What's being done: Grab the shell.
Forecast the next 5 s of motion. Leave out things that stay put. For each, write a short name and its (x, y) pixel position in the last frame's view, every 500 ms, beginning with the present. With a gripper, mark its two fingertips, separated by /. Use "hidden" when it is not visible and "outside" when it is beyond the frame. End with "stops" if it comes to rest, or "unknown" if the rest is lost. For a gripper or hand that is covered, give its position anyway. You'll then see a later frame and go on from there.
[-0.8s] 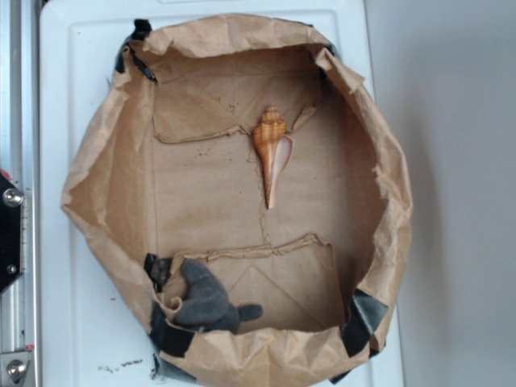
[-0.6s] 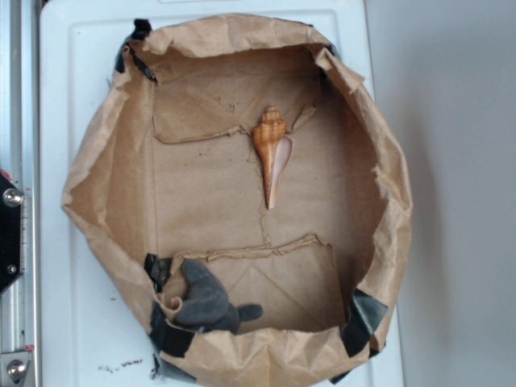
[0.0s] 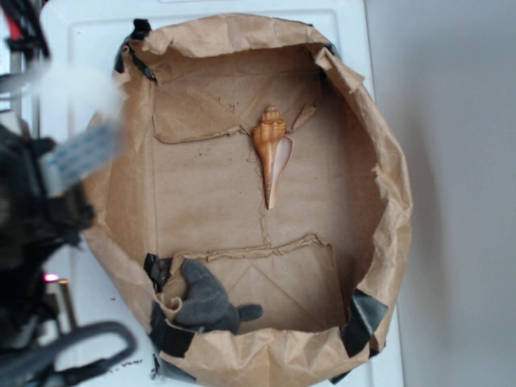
orange spiral seashell: (272, 152) (272, 152) (272, 152) hidden hidden (272, 152) (272, 152) (276, 153) (281, 158) stops
black robot gripper: (44, 206)/(51, 278) (138, 183)/(149, 255) (202, 169)/(216, 240) (214, 161)/(238, 226) (218, 152)/(252, 208) (219, 140)/(258, 186) (227, 130)/(268, 173) (249, 131)/(290, 173) (272, 137)/(310, 173) (277, 144)/(309, 171) (274, 142)/(305, 171)

